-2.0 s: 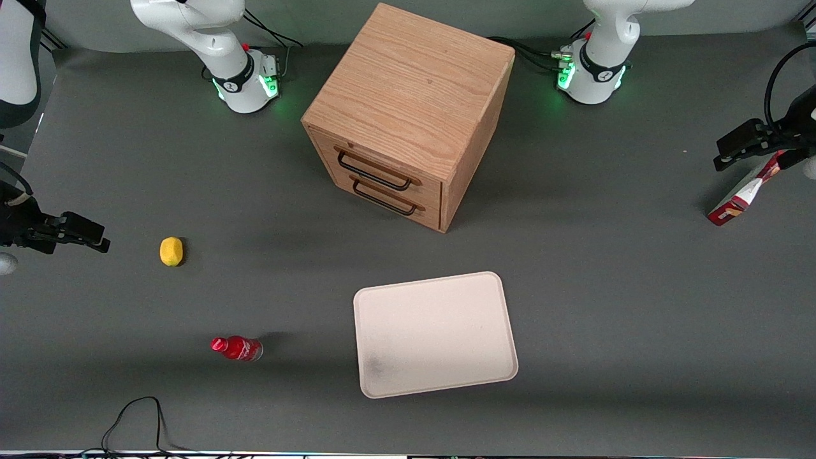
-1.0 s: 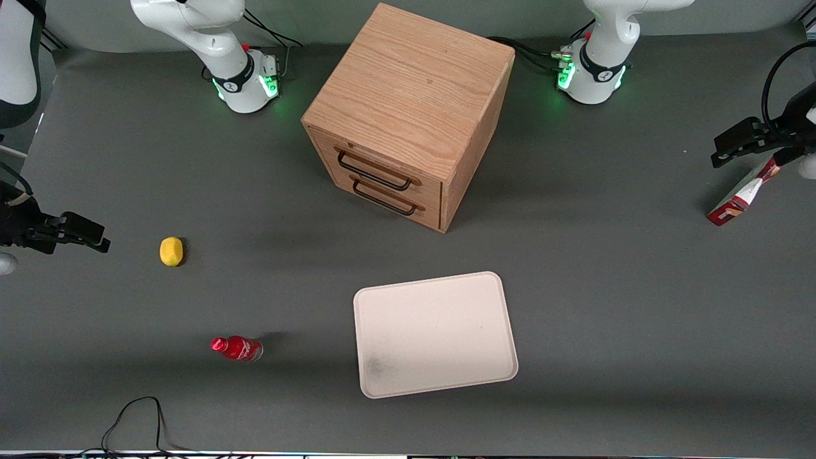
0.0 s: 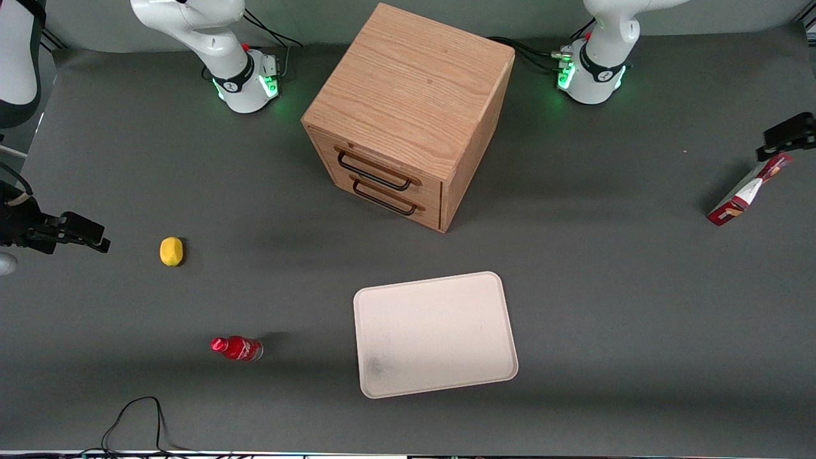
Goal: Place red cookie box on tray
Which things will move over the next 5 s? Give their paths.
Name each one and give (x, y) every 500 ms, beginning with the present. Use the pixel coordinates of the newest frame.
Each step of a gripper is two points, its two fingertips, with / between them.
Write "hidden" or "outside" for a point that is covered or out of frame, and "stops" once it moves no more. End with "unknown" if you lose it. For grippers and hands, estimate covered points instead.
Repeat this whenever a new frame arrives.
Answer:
gripper: (758, 157)/outside outside outside outside outside (790, 131)/outside (770, 148)/(810, 166) (753, 162)/(789, 180) (741, 173)/(776, 191) (735, 177)/(768, 196) (739, 182)/(762, 195)

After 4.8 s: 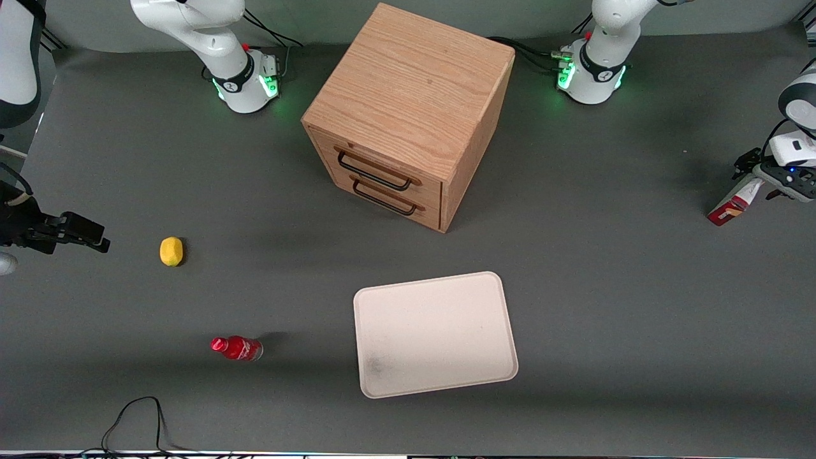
red cookie box: (750, 189) (749, 191) (764, 187) (801, 166) hidden hidden (788, 179) (739, 191) (667, 209) (593, 228) (530, 247)
gripper: (737, 178)/(768, 196) (747, 187)/(755, 192) (766, 187)/(768, 188) (808, 165)/(810, 166) outside outside outside (730, 204)/(732, 204) (656, 220)/(659, 220) (590, 231)/(592, 231) (524, 254)/(526, 254)

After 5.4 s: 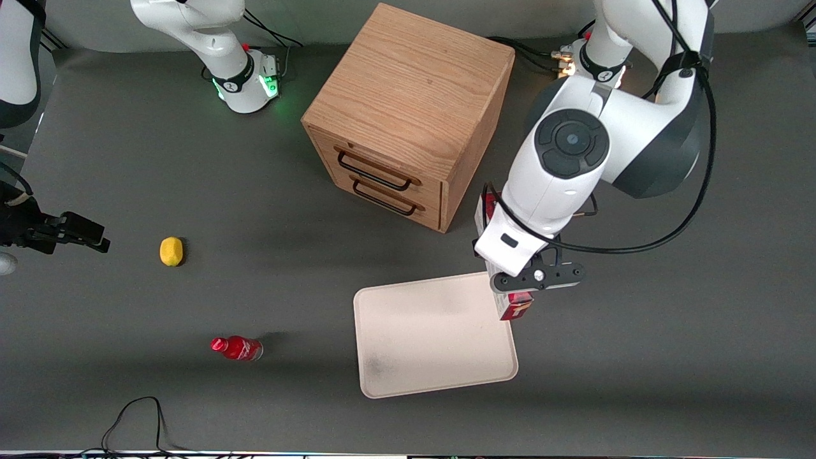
red cookie box: (505, 255) (500, 273) (495, 291) (492, 301) (492, 308) (492, 310) (495, 315) stops
gripper: (502, 261)/(504, 261) (500, 279)/(502, 279) (496, 295)/(498, 295) (491, 306)/(492, 306) (493, 312)/(495, 312) (494, 312)/(495, 312) (495, 320)/(497, 320) (492, 321)/(501, 319) (483, 316)/(519, 309) (495, 285)/(538, 277) (546, 223)/(599, 211)

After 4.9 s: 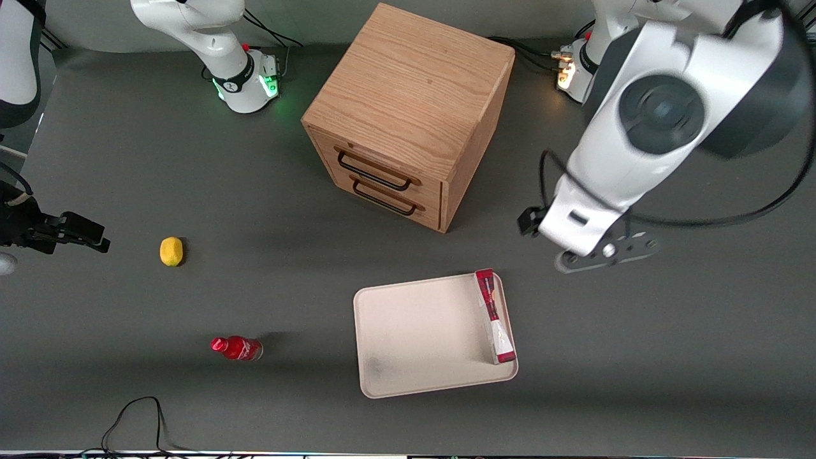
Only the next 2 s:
gripper: (534, 232)/(585, 221) (655, 191)/(715, 179) (784, 158)/outside (731, 185)/(791, 182) (716, 171)/(776, 167)

